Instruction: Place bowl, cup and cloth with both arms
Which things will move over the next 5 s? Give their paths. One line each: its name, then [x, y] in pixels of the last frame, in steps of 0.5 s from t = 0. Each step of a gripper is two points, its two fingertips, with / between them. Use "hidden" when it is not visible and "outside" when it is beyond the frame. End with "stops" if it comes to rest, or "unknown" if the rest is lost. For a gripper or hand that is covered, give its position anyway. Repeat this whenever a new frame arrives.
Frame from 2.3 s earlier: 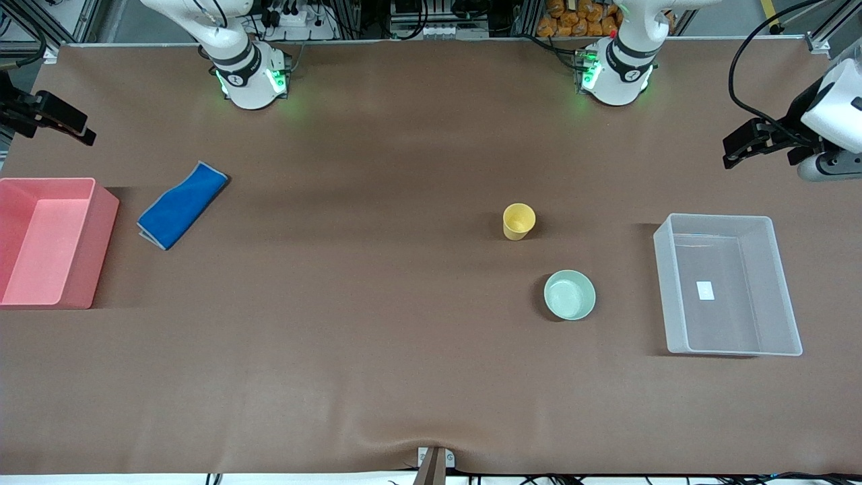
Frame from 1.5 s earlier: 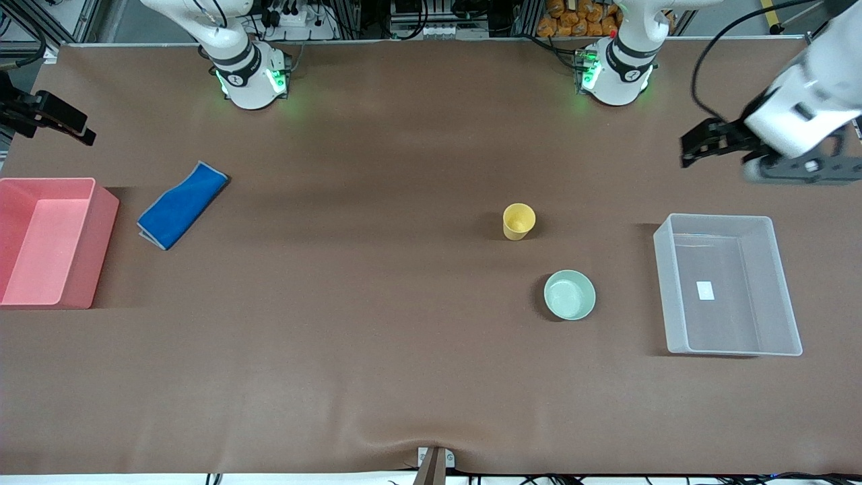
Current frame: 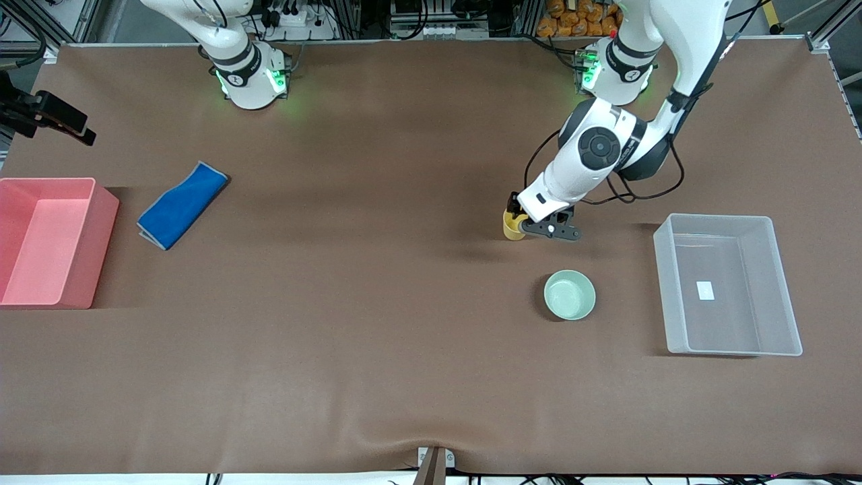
yellow cup: [517, 222] [513, 220] [555, 229] [631, 240] [700, 245] [714, 247] [711, 251] [710, 252] [710, 252] hidden hidden
robot's left gripper: [514, 215]/[541, 220] [522, 218]/[530, 220] [545, 232]/[546, 232] [659, 247]/[660, 247] [727, 253]/[728, 253] [737, 254]/[738, 255] [728, 253]/[739, 259] [726, 256]/[763, 274] [647, 260]/[686, 276] [599, 278]/[635, 289] [584, 293]/[604, 298]
robot's right gripper: [37, 133]/[91, 140] [37, 133]/[91, 140] [39, 135]/[93, 141] [54, 146]/[108, 151] [73, 183]/[123, 188] [113, 225]/[156, 232] [117, 217]/[156, 223] [144, 221]/[178, 225] [142, 230]/[173, 227] [148, 237]/[178, 233] [152, 243]/[182, 238]

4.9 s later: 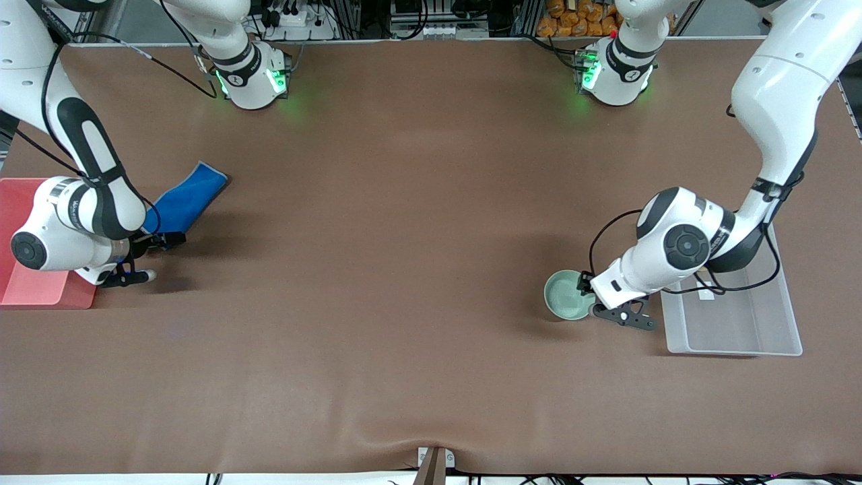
mint green bowl: [570, 295] [581, 298] [592, 302] [647, 299] [710, 293] [719, 292] [714, 300] stops
blue cloth: [182, 206] [182, 206] [182, 206] [182, 206] [181, 206] [176, 209] [130, 216] [59, 215] [40, 219] [44, 245] [49, 259]
robot's left gripper: [583, 291]/[610, 299] [587, 297]/[592, 298] [611, 309]/[612, 309] [667, 308]/[669, 309] [751, 305]/[752, 306] [744, 311]/[745, 312] [736, 308]/[742, 312] [743, 308]/[778, 328] [735, 291]/[784, 316] [699, 261]/[752, 277] [695, 243]/[754, 257]
robot's right gripper: [152, 243]/[182, 238] [152, 244]/[182, 239] [150, 247]/[181, 242] [147, 247]/[178, 241] [149, 240]/[172, 235] [165, 235]/[167, 235] [107, 228]/[109, 228] [6, 208]/[9, 208] outside outside/[19, 227] [70, 214]/[122, 210]

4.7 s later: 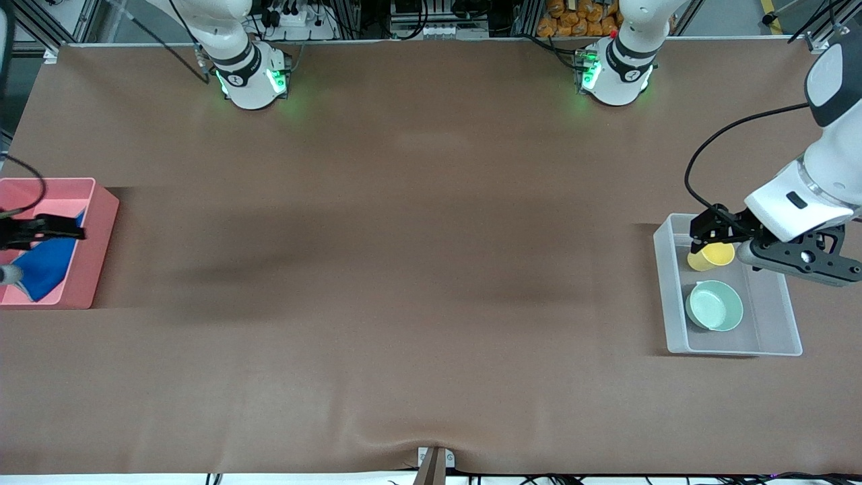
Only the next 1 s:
robot's left gripper: [695, 249]/[751, 264] [691, 229]/[750, 240] [705, 196]/[763, 200]
robot's right gripper: [34, 244]/[83, 234] [88, 172]/[141, 172] [65, 142]/[117, 146]

